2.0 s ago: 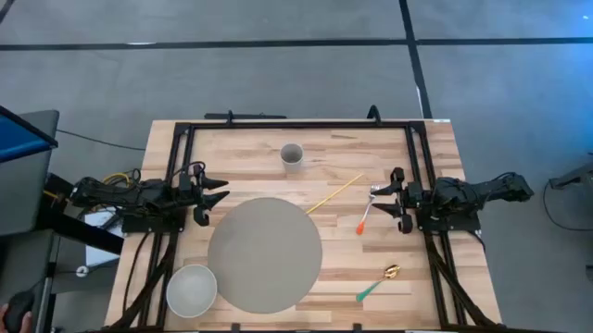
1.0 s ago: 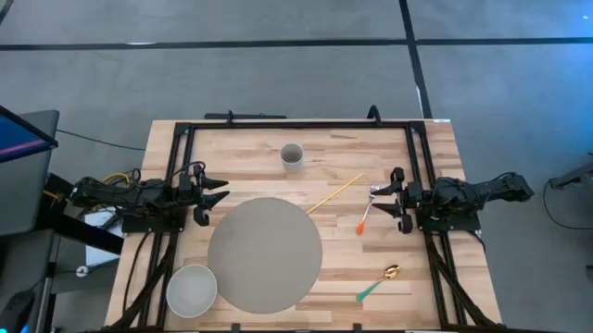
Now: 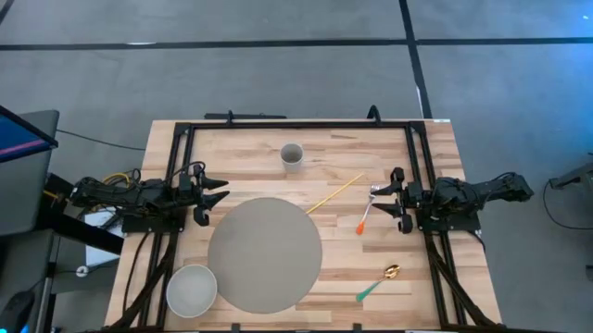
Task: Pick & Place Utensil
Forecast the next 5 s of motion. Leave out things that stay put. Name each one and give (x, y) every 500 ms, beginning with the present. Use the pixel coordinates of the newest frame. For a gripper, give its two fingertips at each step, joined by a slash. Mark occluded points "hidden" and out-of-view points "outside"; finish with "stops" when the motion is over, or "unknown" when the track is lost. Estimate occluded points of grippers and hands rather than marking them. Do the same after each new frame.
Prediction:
robot's left gripper: (228, 183)/(229, 192) (228, 183)/(229, 192) (228, 183)/(229, 192) (228, 183)/(229, 192) (228, 183)/(229, 192) (228, 183)/(229, 192) (228, 183)/(229, 192) (228, 183)/(229, 191) (226, 179)/(226, 188) (235, 185)/(234, 193) (237, 222)/(236, 231)

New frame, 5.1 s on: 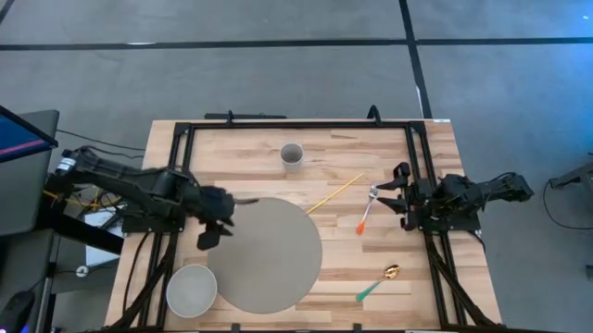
grey bowl: (192, 290) (192, 290) (192, 290) (192, 290) (202, 284) (224, 271) (257, 252) (258, 265) (258, 267) stops
robot's left gripper: (232, 227)/(230, 235) (210, 248)/(209, 256) (199, 256)/(199, 263) (201, 260)/(200, 268) (203, 263)/(203, 267) (228, 242)/(228, 243) (256, 234)/(256, 234) (259, 247)/(259, 247) (260, 250)/(260, 251) (260, 246)/(260, 250) (270, 236)/(268, 246)
robot's right gripper: (377, 198)/(376, 188) (372, 203)/(371, 194) (376, 198)/(375, 188) (376, 198)/(376, 188) (377, 198)/(376, 188) (381, 194)/(381, 184) (381, 193)/(381, 184) (382, 193)/(382, 183) (387, 190)/(386, 181) (393, 185)/(392, 176) (371, 181)/(370, 172)

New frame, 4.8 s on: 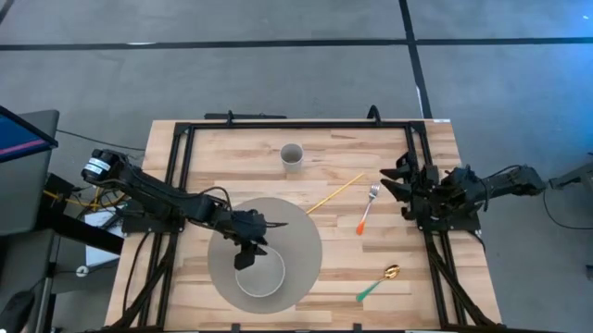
orange-handled fork: (367, 210) (367, 210) (367, 210) (365, 209) (362, 208) (361, 208) (359, 207) (356, 205) (352, 204) (350, 203) (340, 207)
robot's left gripper: (267, 245)/(266, 254) (265, 200)/(265, 211) (260, 192)/(261, 203) (260, 193)/(262, 203) (260, 193)/(262, 203) (260, 193)/(262, 203) (260, 193)/(262, 203) (260, 193)/(262, 203) (260, 194)/(261, 205) stops
robot's right gripper: (380, 181)/(380, 172) (350, 194)/(351, 186) (361, 210)/(365, 207) (365, 216)/(370, 215) (359, 213)/(364, 212) (360, 209)/(365, 209) (357, 212)/(357, 212) (356, 209)/(357, 208) (354, 212)/(359, 206) (355, 212)/(355, 211) (340, 213)/(340, 213)

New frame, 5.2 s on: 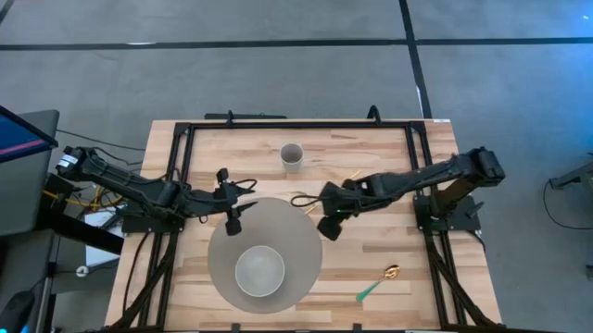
orange-handled fork: (335, 209) (294, 262) (281, 275) (276, 275) (276, 275) (277, 274) (277, 274) (272, 276) stops
robot's left gripper: (256, 192)/(258, 202) (250, 181)/(254, 191) (250, 181)/(253, 191) (252, 190)/(254, 200) (243, 247)/(242, 249) (243, 267)/(243, 267) (243, 268)/(243, 268) (243, 268)/(243, 268) (246, 263)/(246, 263) (253, 231)/(253, 233) (255, 224)/(254, 226)
robot's right gripper: (325, 216)/(325, 216) (296, 271)/(296, 271) (291, 281)/(291, 281) (284, 279)/(284, 279) (285, 278)/(285, 278) (285, 276)/(285, 276) (284, 275)/(285, 275) (283, 275)/(286, 274) (282, 270)/(285, 268) (320, 244)/(322, 240) (357, 287)/(358, 281)

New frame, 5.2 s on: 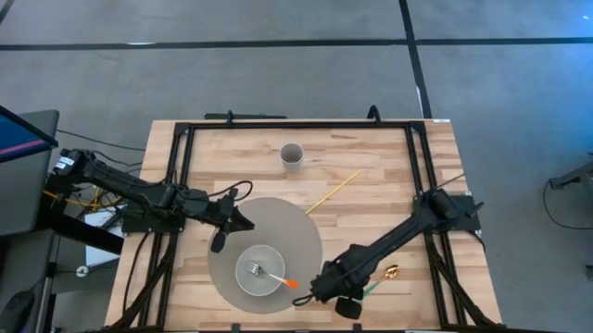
green-handled gold spoon: (379, 282) (379, 282) (383, 280) hidden hidden hidden hidden (372, 275) (360, 277) hidden hidden
robot's right gripper: (358, 292)/(360, 285) (377, 288)/(378, 278) (383, 288)/(383, 280) (386, 294)/(385, 285) (381, 284)/(380, 276) (369, 278)/(369, 270) (365, 273)/(365, 265) (364, 272)/(364, 267) (351, 271)/(350, 270) (328, 274)/(328, 274) (302, 275)/(302, 275)

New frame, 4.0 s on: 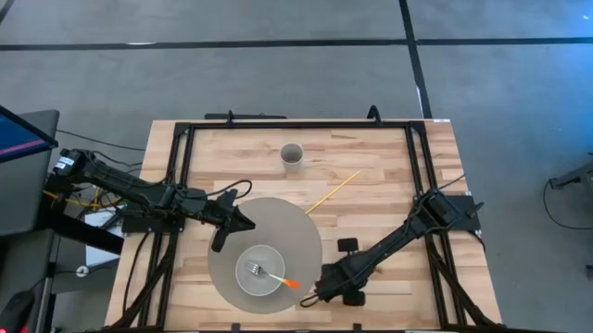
green-handled gold spoon: (360, 277) hidden hidden hidden hidden hidden (254, 265) stops
robot's left gripper: (255, 226)/(255, 228) (257, 224)/(256, 226) (250, 218)/(249, 220) (236, 226)/(235, 228) (227, 230)/(225, 232) (229, 230)/(227, 232) (229, 230)/(227, 232) (229, 230)/(228, 233) (229, 231)/(228, 233) (229, 231)/(228, 233) (239, 234)/(238, 236)
robot's right gripper: (351, 271)/(350, 270) (328, 274)/(328, 274) (302, 275)/(302, 275) (247, 274)/(247, 274) (245, 266)/(245, 266) (248, 269)/(248, 269) (248, 264)/(247, 262) (243, 266)/(242, 262) (267, 259)/(266, 255) (305, 226)/(304, 221) (321, 207)/(321, 203)

